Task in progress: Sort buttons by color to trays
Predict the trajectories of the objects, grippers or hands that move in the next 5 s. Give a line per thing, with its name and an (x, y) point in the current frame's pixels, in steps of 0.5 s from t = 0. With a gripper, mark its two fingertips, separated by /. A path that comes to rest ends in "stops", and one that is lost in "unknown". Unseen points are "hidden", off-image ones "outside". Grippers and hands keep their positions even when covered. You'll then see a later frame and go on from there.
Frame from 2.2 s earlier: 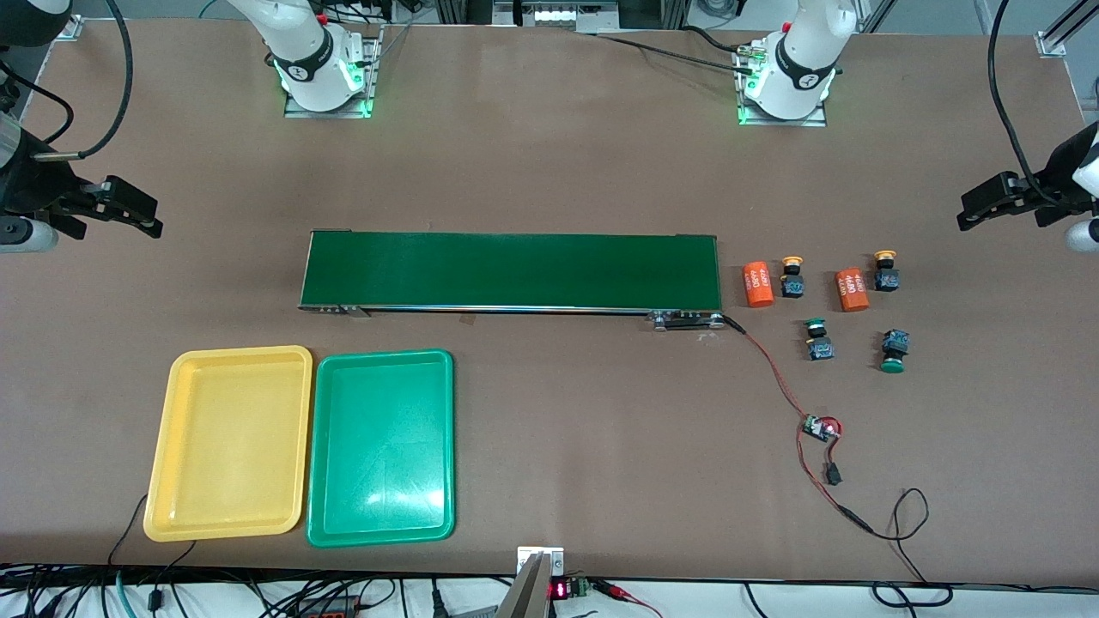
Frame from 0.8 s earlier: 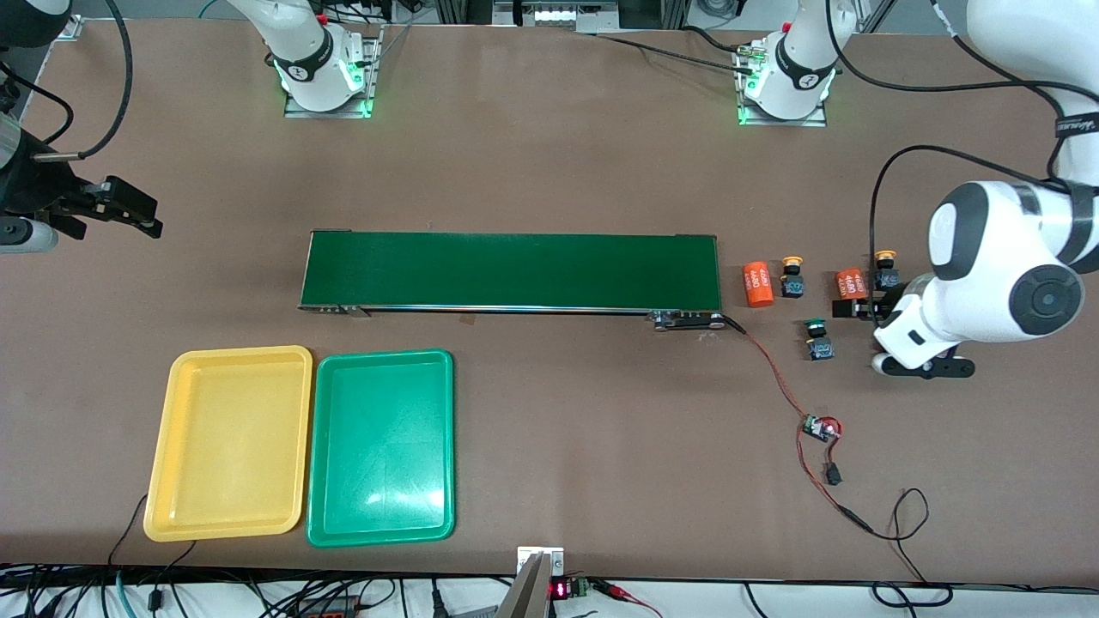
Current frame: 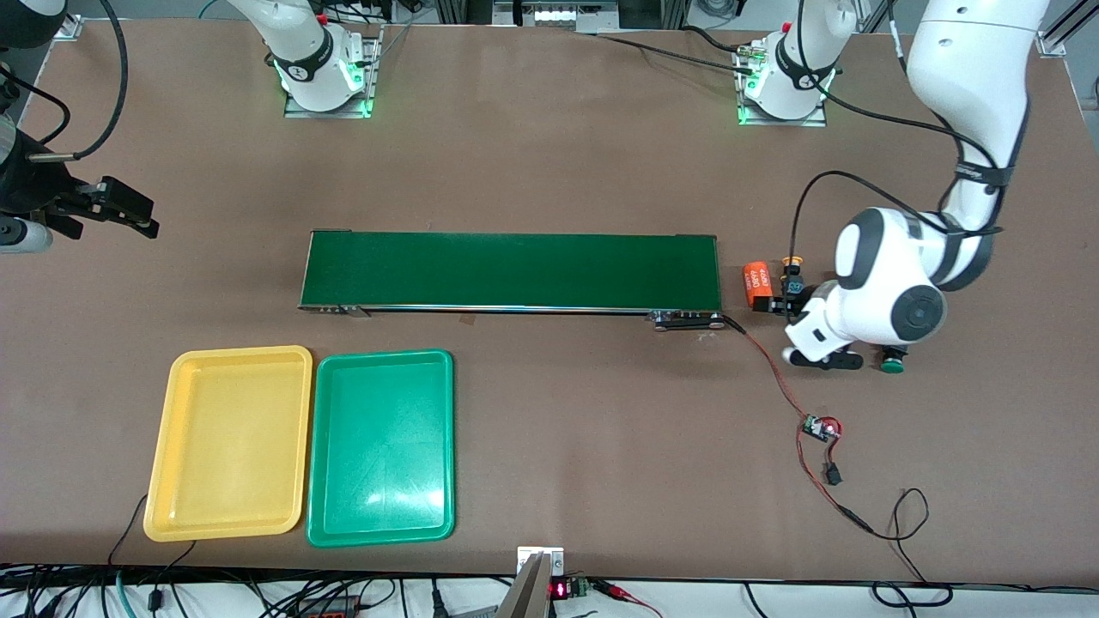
orange cylinder: (757, 283) (757, 283) (757, 283) (757, 283) (760, 287) (728, 273) (685, 252) (680, 272) (682, 276) (677, 276) (672, 276)
robot's left gripper: (758, 304)/(802, 308) (739, 290)/(781, 293) (739, 284)/(781, 287) (748, 283)/(768, 284) (749, 285)/(770, 286) (756, 270)/(779, 276) (682, 229)/(701, 243) (677, 257)/(684, 278) (682, 264)/(682, 286) (682, 264)/(682, 287) (718, 267)/(728, 314)

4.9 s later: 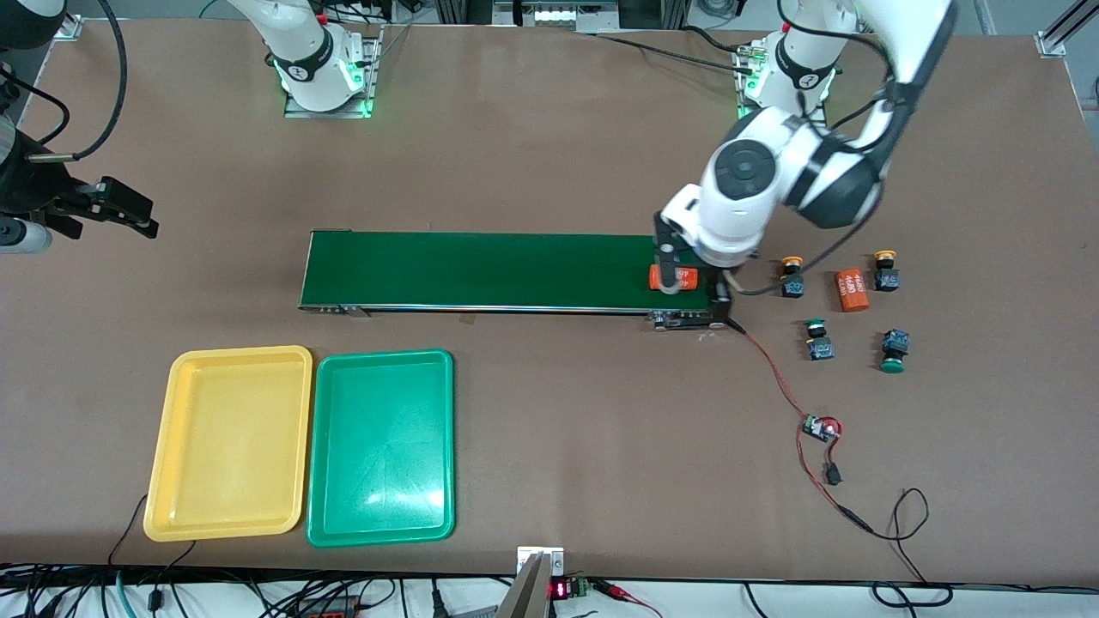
orange cylinder: (673, 276) (663, 276) (651, 276) (640, 274) (629, 271) (617, 268) (605, 263) (594, 263) (583, 263) (572, 263) (560, 263)
yellow push button: (792, 276) (792, 276) (792, 276) (792, 276) (792, 276) (792, 276) hidden hidden hidden (663, 276) (653, 275)
robot's left gripper: (705, 263)/(712, 310) (813, 293)/(849, 331) (789, 281)/(837, 285) (779, 277)/(824, 277) (767, 283)/(810, 284) (771, 280)/(799, 282) (766, 289)/(786, 294) (686, 272)/(706, 275) (663, 278)/(690, 282) (764, 294)/(813, 289) (818, 324)/(862, 315)
robot's right gripper: (82, 232)/(152, 232) (82, 232)/(152, 232) (82, 232)/(152, 232) (82, 232)/(152, 232) (85, 233)/(155, 232) (93, 234)/(162, 232) (89, 233)/(157, 232) (90, 232)/(158, 231) (89, 232)/(158, 231) (91, 233)/(159, 232) (109, 243)/(174, 242)

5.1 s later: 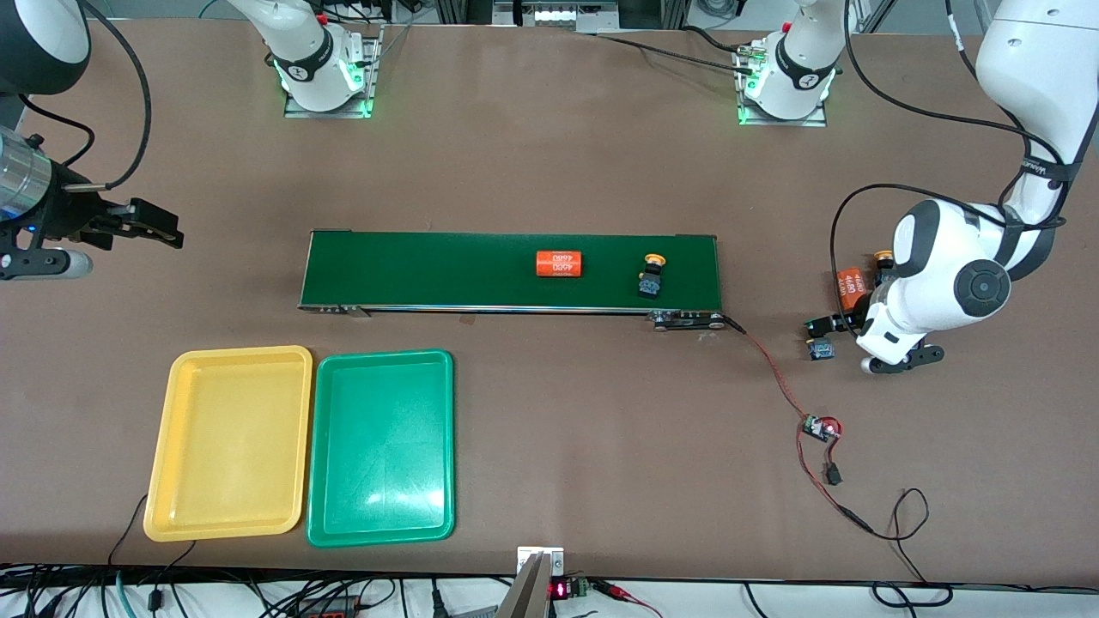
orange cylinder: (558, 263) (547, 263) (537, 263) (527, 263) (516, 263) (507, 263) (497, 263) (488, 263) (478, 263) (468, 263) (459, 263)
yellow push button: (651, 275) (640, 275) (630, 275) (619, 275) (609, 275) (599, 275) (590, 275) (580, 275) (570, 275) (560, 275) (551, 274)
green push button: (819, 338) (819, 338) (818, 340) (817, 342) hidden hidden hidden hidden hidden (655, 264) (645, 264)
robot's left gripper: (817, 328)/(860, 319) (806, 340)/(847, 332) (798, 342)/(830, 336) (807, 348)/(826, 348) (738, 296)/(759, 302) (694, 265)/(714, 269) (676, 259)/(696, 262) (671, 276)/(715, 281) (804, 316)/(853, 308) (880, 324)/(926, 318) (885, 340)/(930, 346)
robot's right gripper: (113, 242)/(178, 241) (130, 219)/(193, 216) (145, 208)/(207, 203) (244, 171)/(301, 172) (318, 166)/(372, 167) (364, 185)/(416, 185) (388, 206)/(440, 208) (409, 219)/(459, 222) (429, 224)/(478, 226) (434, 231)/(482, 232) (439, 233)/(487, 233)

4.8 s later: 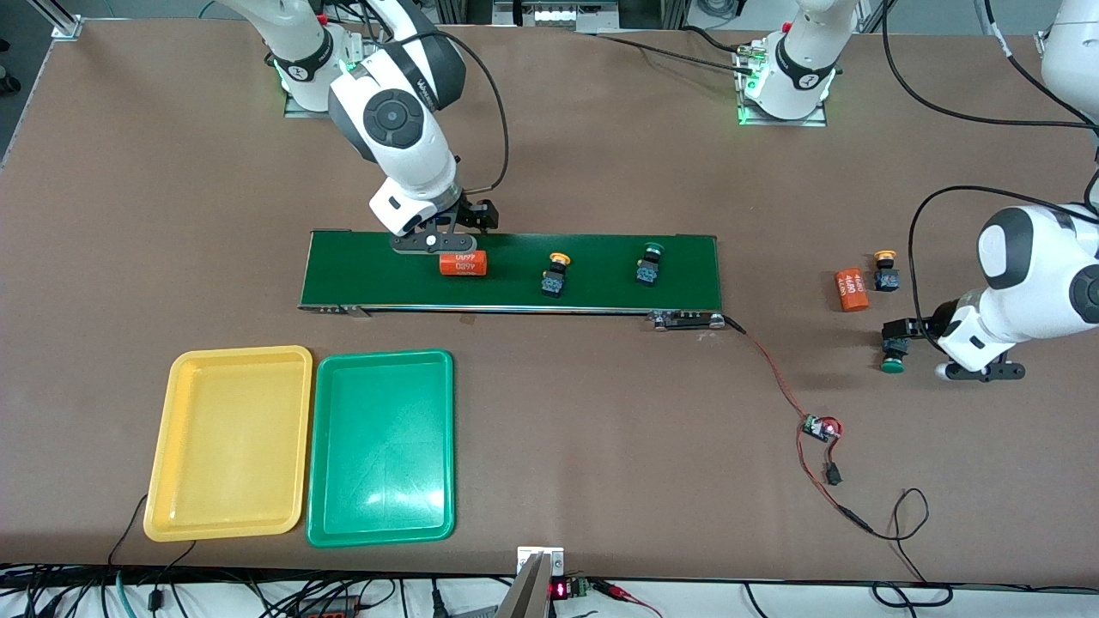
orange cylinder: (462, 263) (454, 263) (444, 263) (433, 262) (423, 261) (414, 261) (404, 261) hidden hidden (374, 261) (366, 259)
yellow push button: (555, 275) (545, 273) (536, 273) (526, 273) (516, 273) (505, 272) (499, 269) (479, 280) (428, 305) (293, 359) (225, 377)
green push button: (649, 264) (639, 264) (630, 264) (620, 264) (610, 264) (601, 264) (591, 264) (581, 264) (571, 264) (562, 264) (551, 264)
green push button: (895, 350) (895, 350) (895, 350) (894, 350) (892, 350) (889, 348) (776, 309) hidden hidden (677, 270) (666, 270)
robot's left gripper: (885, 335)/(930, 334) (883, 346)/(927, 358) (882, 358)/(925, 371) (876, 354)/(917, 366) (875, 347)/(904, 357) (884, 347)/(903, 355) (762, 302)/(781, 309) (687, 266)/(706, 272) (672, 263)/(691, 266) (670, 272)/(704, 275) (787, 303)/(833, 292)
robot's right gripper: (433, 232)/(482, 232) (447, 242)/(495, 243) (452, 245)/(499, 248) (453, 247)/(500, 252) (463, 268)/(509, 274) (465, 272)/(511, 278) (468, 273)/(512, 278) (481, 281)/(500, 283) (418, 309)/(440, 311) (285, 356)/(307, 355) (219, 376)/(241, 374)

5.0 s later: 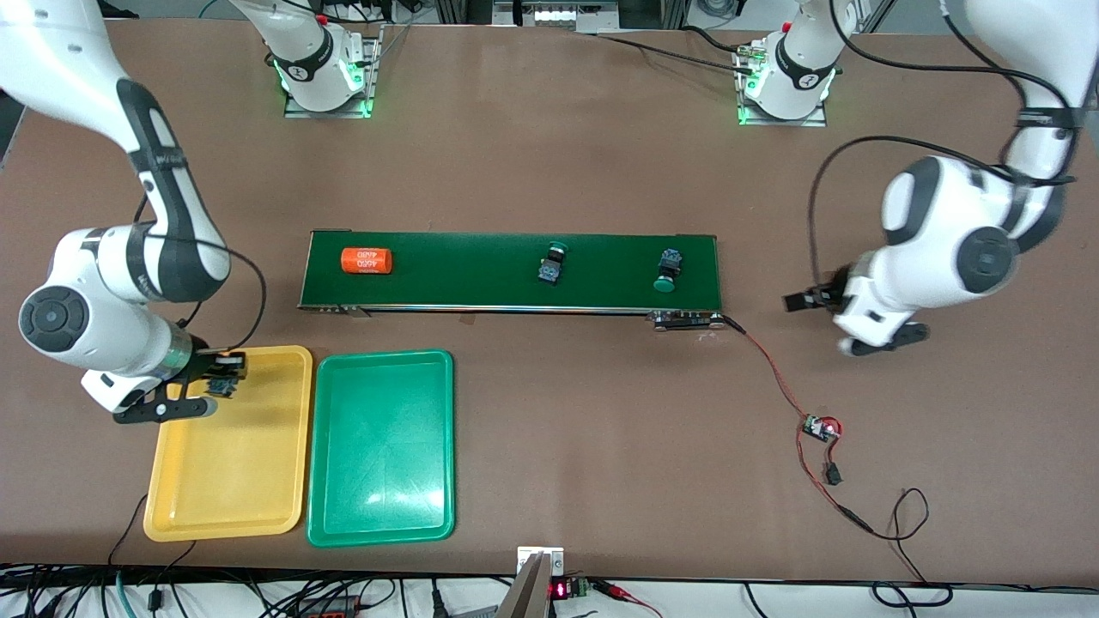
orange cylinder: (366, 259) (355, 259) (347, 259) (335, 259) (324, 258) (314, 258) (302, 259) (285, 263) (267, 268) (254, 271) (254, 271)
green push button: (551, 264) (541, 264) (532, 264) (520, 264) (510, 264) (499, 264) (489, 264) (478, 264) (468, 263) (458, 263) (449, 263)
green push button: (666, 270) (658, 270) (647, 270) (637, 270) (626, 270) (615, 270) (606, 270) (594, 270) (583, 270) (573, 269) (562, 268)
orange cylinder: hidden (852, 288) (852, 288) (852, 288) (852, 290) (838, 298) (769, 298) (738, 288) (706, 277) (678, 269) (665, 266)
robot's left gripper: (789, 304)/(836, 293) (834, 299)/(878, 291) (831, 285)/(876, 279) (836, 288)/(881, 287) (832, 280)/(869, 279) (836, 286)/(860, 291) (745, 275)/(766, 292) (712, 269)/(721, 292) (690, 264)/(692, 288) (691, 259)/(693, 286) (721, 266)/(730, 311)
robot's right gripper: (218, 376)/(240, 374) (213, 385)/(234, 384) (196, 391)/(227, 389) (190, 383)/(240, 381) (201, 297)/(255, 296) (234, 224)/(292, 222) (315, 201)/(366, 203) (383, 217)/(428, 227) (393, 233)/(438, 242) (402, 246)/(447, 252) (411, 264)/(455, 269)

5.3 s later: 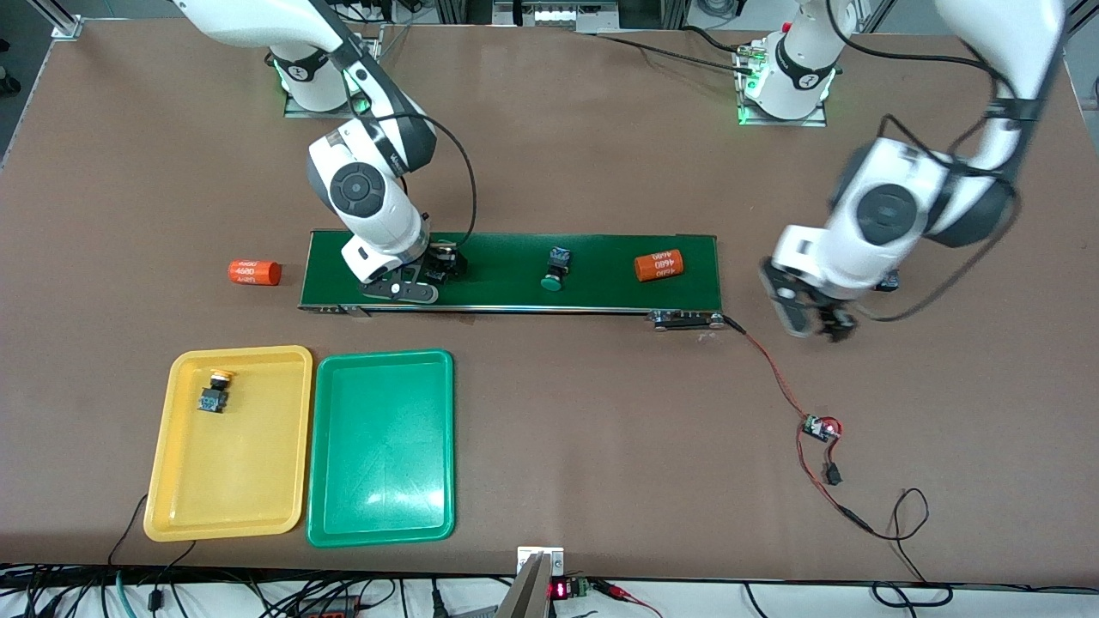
green push button: (443, 263) (432, 267) (404, 288) (378, 347) (360, 405) (364, 413) (368, 421) stops
green push button: (556, 268) (545, 268) (535, 268) (525, 268) (515, 268) (503, 268) (492, 268) (483, 268) (471, 268) (461, 268) (452, 268)
orange cylinder: (658, 264) (648, 264) (638, 266) (628, 265) (618, 264) (606, 264) (595, 264) (586, 264) (575, 264) (565, 264) (555, 264)
yellow push button: (886, 270) (886, 270) (886, 270) (886, 270) (886, 270) (884, 270) (883, 271) (847, 270) (753, 260) (704, 260) (667, 263)
robot's left gripper: (799, 287)/(823, 331) (868, 296)/(914, 324) (891, 290)/(940, 300) (876, 278)/(921, 282) (865, 273)/(908, 277) (869, 271)/(901, 274) (872, 262)/(888, 264) (846, 268)/(862, 273) (742, 258)/(758, 262) (676, 249)/(691, 251) (654, 255)/(670, 257)
robot's right gripper: (409, 270)/(452, 275) (414, 284)/(435, 286) (380, 309)/(403, 312) (355, 378)/(378, 376) (341, 431)/(363, 426) (340, 435)/(370, 428) (328, 435)/(376, 424) (307, 396)/(356, 386) (284, 318)/(336, 313) (296, 270)/(344, 278) (348, 264)/(395, 274)

